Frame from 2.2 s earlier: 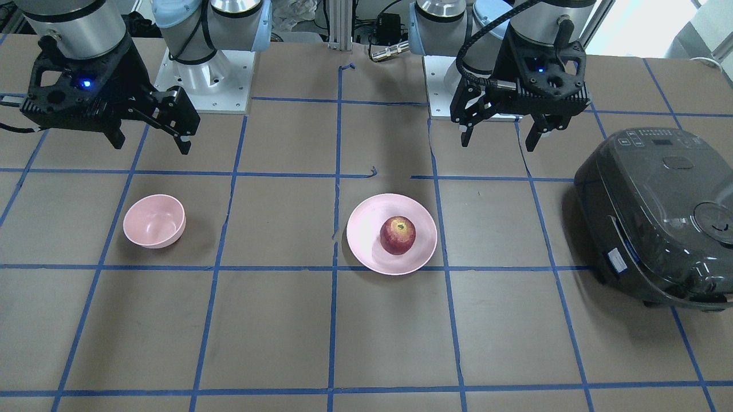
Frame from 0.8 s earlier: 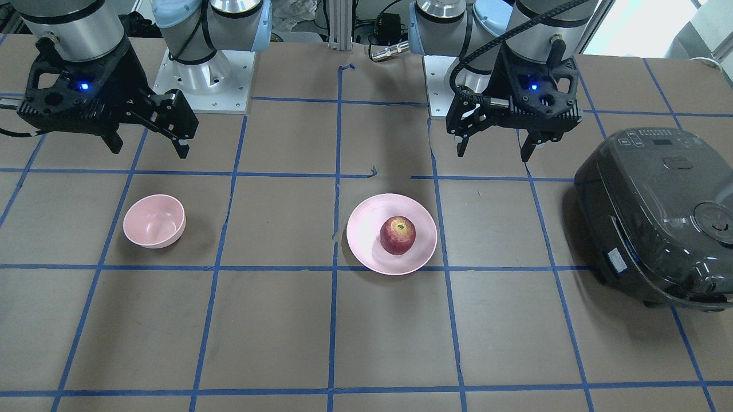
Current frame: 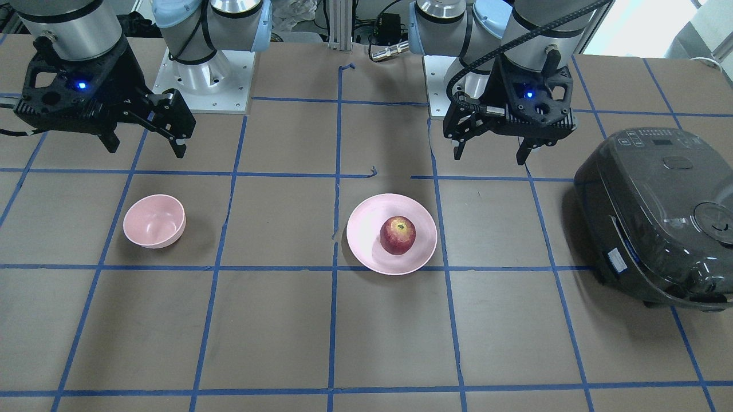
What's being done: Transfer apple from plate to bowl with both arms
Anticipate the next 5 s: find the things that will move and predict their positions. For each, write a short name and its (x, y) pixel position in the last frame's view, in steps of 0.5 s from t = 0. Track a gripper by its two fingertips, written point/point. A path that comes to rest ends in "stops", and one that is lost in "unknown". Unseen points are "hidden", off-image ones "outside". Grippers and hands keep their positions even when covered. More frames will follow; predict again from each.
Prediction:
red apple: (397, 235) (397, 235) (397, 235) (397, 235) (397, 235) (397, 235) (397, 235) (397, 235) (394, 233) (382, 229) (369, 224)
small pink bowl: (153, 221) (153, 221) (153, 221) (153, 221) (154, 220) (161, 214) (199, 223) (238, 232) (266, 238) stops
robot's left gripper: (516, 160)/(460, 157) (509, 163)/(453, 160) (496, 169)/(442, 166) (460, 198)/(411, 195) (426, 222)/(383, 218) (421, 231)/(381, 229) (425, 235)/(385, 234) (420, 237)/(381, 235) (416, 237)/(384, 236) (414, 236)/(381, 234) (390, 223)/(355, 221)
robot's right gripper: (180, 153)/(118, 148) (179, 153)/(118, 149) (126, 171)/(67, 168) (128, 206)/(81, 206) (154, 215)/(117, 216) (142, 218)/(137, 218) (144, 227)/(142, 227) (213, 237)/(211, 237) (247, 238)/(245, 238) (249, 239)/(220, 239) (197, 211)/(142, 208)

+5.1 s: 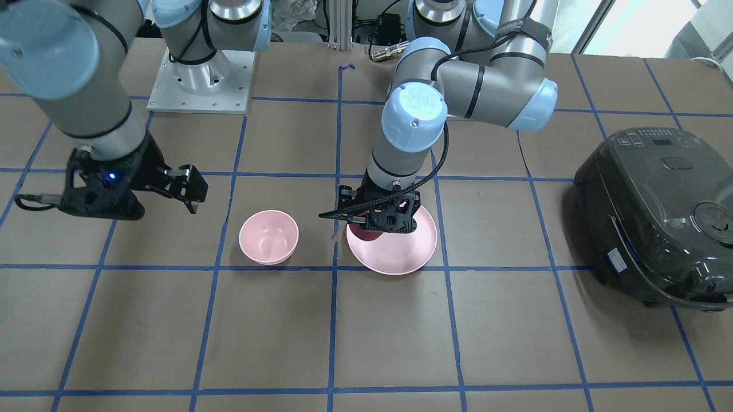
red apple: (366, 223) (328, 223) (291, 223) (279, 230) (269, 237) stops
robot's left gripper: (381, 219)/(346, 217) (335, 211)/(298, 210) (300, 228)/(263, 228) (291, 238)/(255, 239) (294, 237)/(252, 241) (310, 239)/(265, 242) (420, 244)/(372, 243) (500, 216)/(448, 211) (511, 169)/(457, 162) (516, 167)/(462, 160) (517, 166)/(463, 160)
robot's right gripper: (187, 197)/(128, 193) (179, 168)/(115, 164) stops

